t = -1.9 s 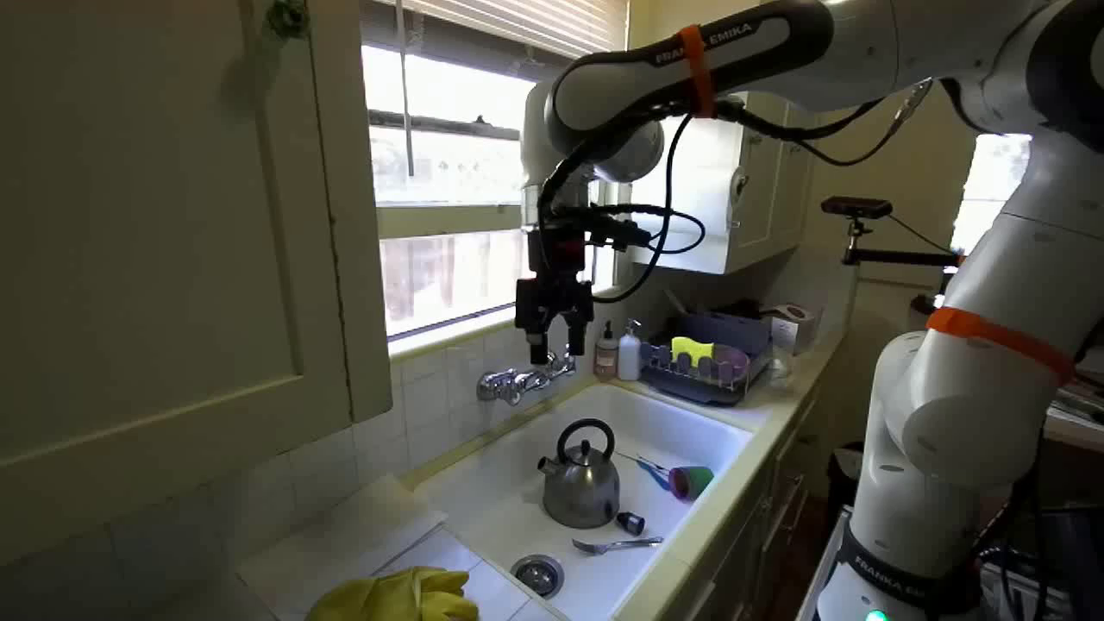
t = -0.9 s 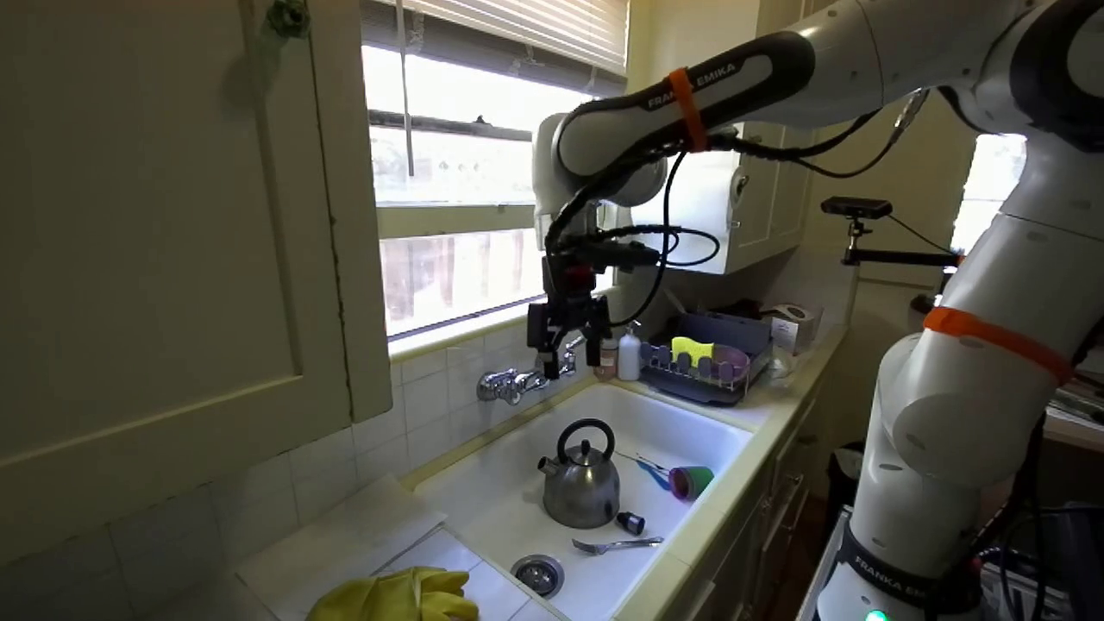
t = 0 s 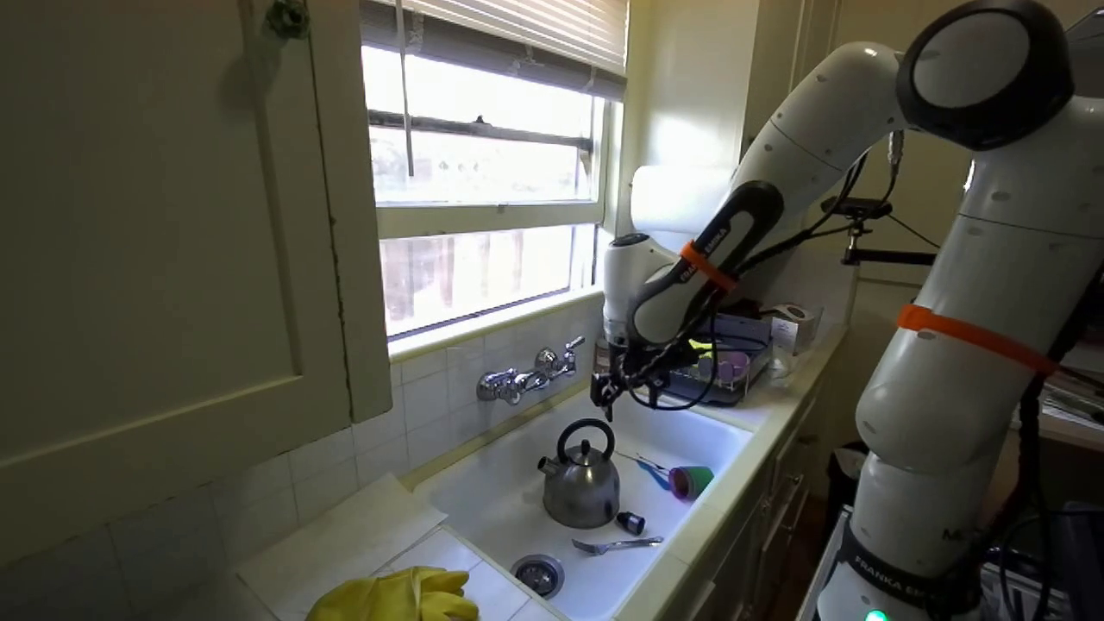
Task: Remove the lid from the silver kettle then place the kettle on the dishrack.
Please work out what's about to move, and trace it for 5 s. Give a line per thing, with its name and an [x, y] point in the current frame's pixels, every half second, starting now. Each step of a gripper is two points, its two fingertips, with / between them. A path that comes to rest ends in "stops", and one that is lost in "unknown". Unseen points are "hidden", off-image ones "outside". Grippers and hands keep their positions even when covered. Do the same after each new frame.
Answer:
gripper: [651, 407]/[611, 419] [670, 415]/[630, 426] [662, 411]/[620, 418] [653, 420]/[613, 420] [652, 422]/[612, 422] [652, 421]/[612, 422] [651, 419]/[611, 420] [639, 411]/[601, 413] [628, 428]/[591, 431] [619, 440]/[585, 444] [617, 442]/[583, 446]

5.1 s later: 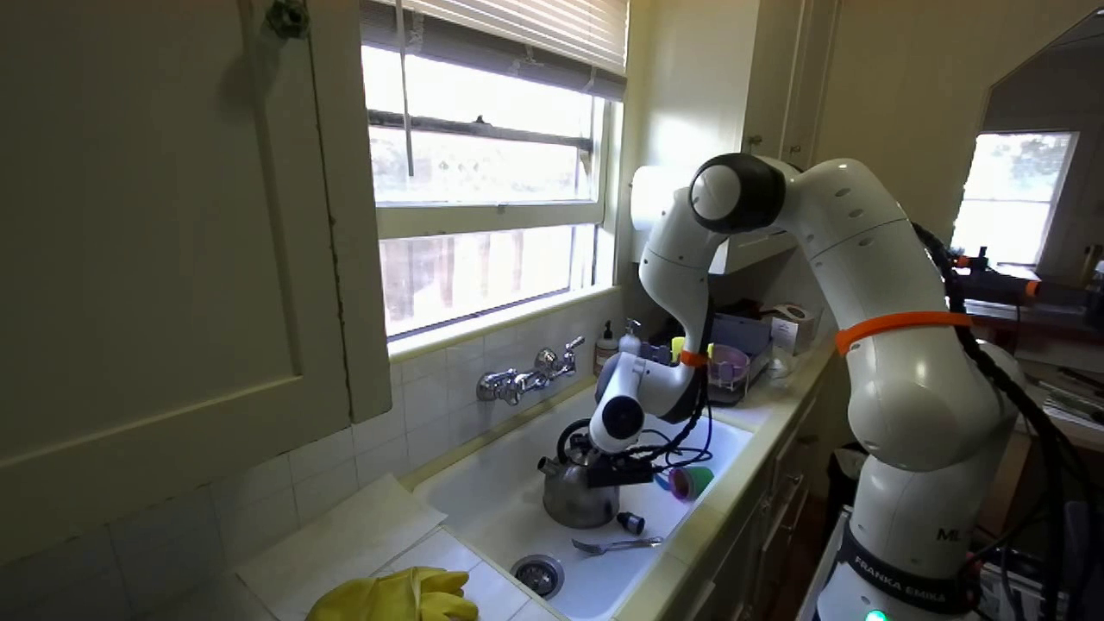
kettle lid with black knob: [585, 455] [585, 455] hidden hidden hidden [585, 450] [591, 453] [601, 457] [623, 467] [634, 479] [642, 493]
gripper: [616, 442]/[582, 445] [605, 440]/[572, 443] [599, 442]/[570, 445] [595, 445]/[578, 446] [586, 442]/[578, 442] [588, 440]/[581, 440] [596, 453]/[588, 453] [604, 464]/[596, 465] [639, 471]/[632, 473] [651, 487]/[644, 490] [658, 493]/[651, 496]

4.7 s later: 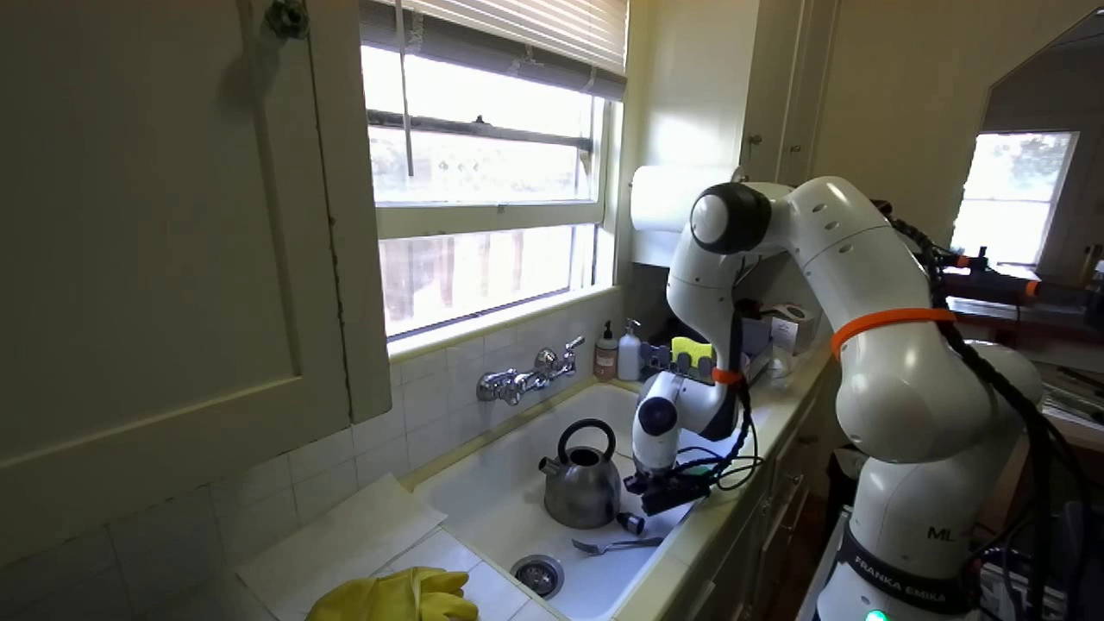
kettle lid with black knob: [637, 485] [647, 500] [657, 515] stops
gripper: [654, 490]/[647, 493] [663, 490]/[648, 498] [669, 475]/[638, 491] [658, 438]/[627, 454] [651, 421]/[621, 437] [642, 418]/[613, 434] [609, 399]/[585, 417] [605, 410]/[585, 432] [606, 413]/[590, 435] [596, 417]/[581, 440] [590, 426]/[584, 435]

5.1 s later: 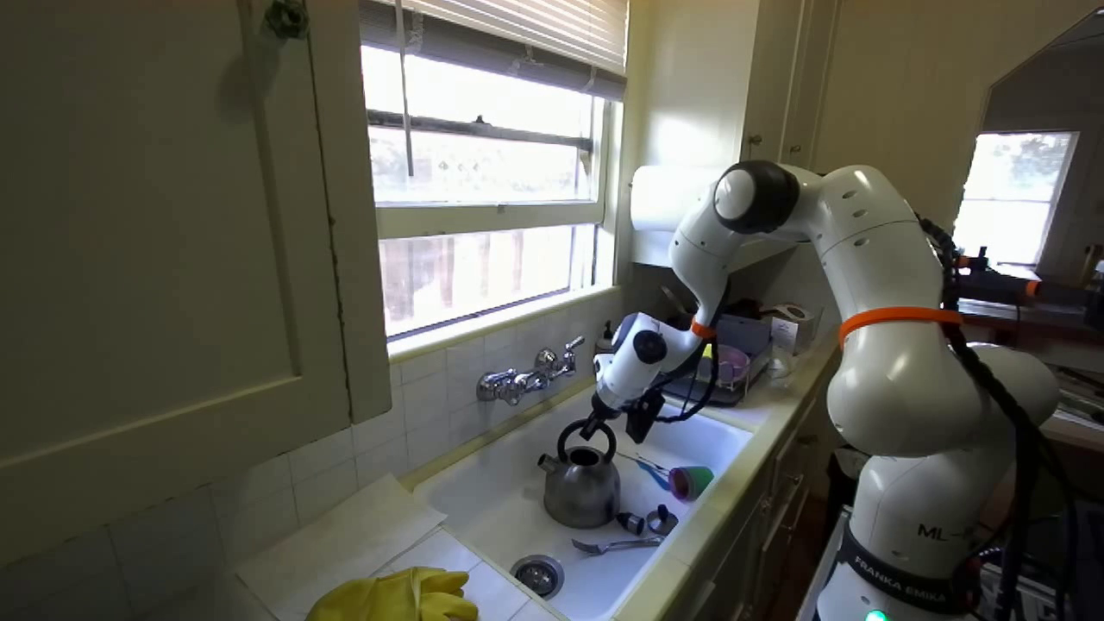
silver kettle: [581, 481] [585, 481] [592, 478] [599, 464] [607, 453] [622, 458] [630, 448] [643, 434] [650, 412] [650, 386] [655, 364]
gripper: [590, 427]/[585, 435] [594, 434]/[594, 434] [604, 433]/[604, 433] [607, 423]/[607, 423] [610, 408]/[610, 409] [623, 412]/[623, 412] [635, 406]/[635, 406] [647, 392]/[647, 392] [652, 368]/[652, 368] [655, 342]/[655, 342] [657, 320]/[657, 320]

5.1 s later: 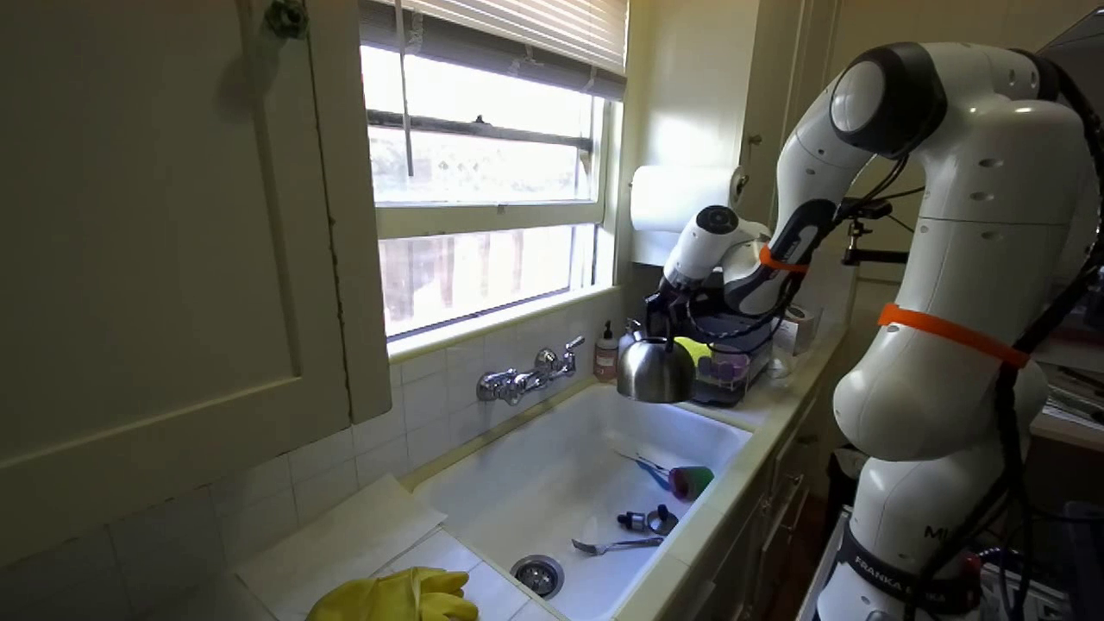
silver kettle: [656, 361] [663, 333] [680, 310] [689, 298] [700, 302] [711, 308] [720, 316] stops
gripper: [658, 316]/[658, 316] [670, 289]/[670, 289] [688, 262]/[687, 262] [698, 253]/[698, 253] [709, 262]/[709, 262] [721, 265]/[721, 265] [733, 274]/[733, 274] [733, 275]/[733, 275] [734, 277]/[734, 277] [727, 276]/[727, 276] [721, 285]/[720, 285]

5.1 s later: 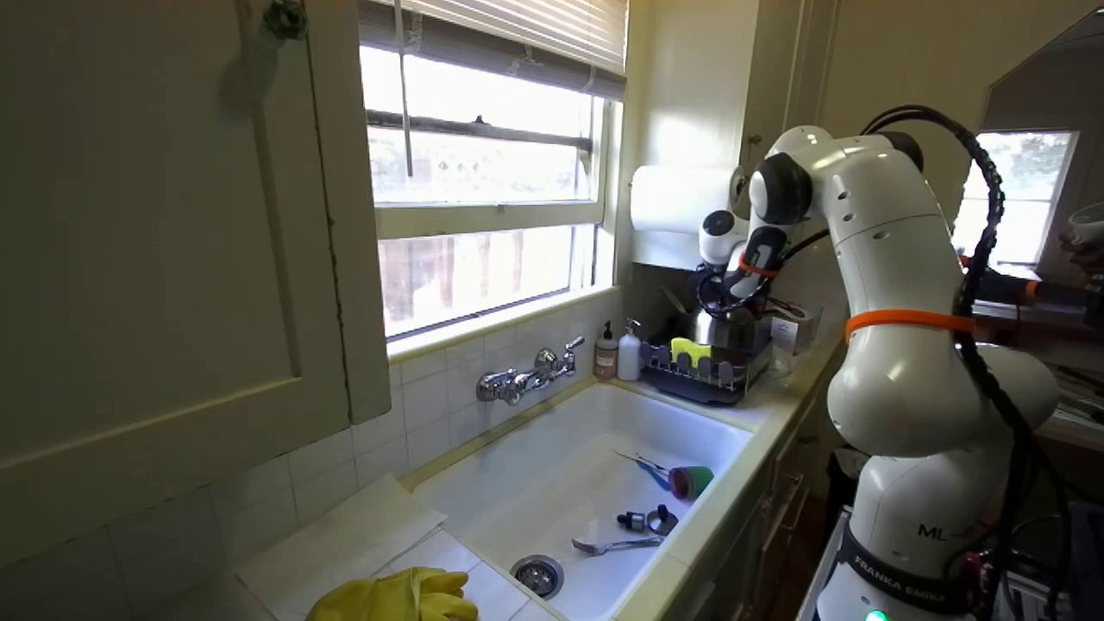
silver kettle: [723, 324] [723, 324] [724, 324] [726, 323] [726, 324] [724, 326] [719, 329] [713, 331] [708, 333] stops
gripper: [720, 286]/[720, 286] [718, 295]/[718, 295] [730, 299]/[730, 299] [733, 301]/[733, 301] [734, 303]/[734, 303] [715, 301]/[715, 301] [703, 301]/[703, 301] [701, 304]/[700, 304] [704, 306]/[690, 306] [710, 303]/[680, 304] [706, 301]/[675, 303]

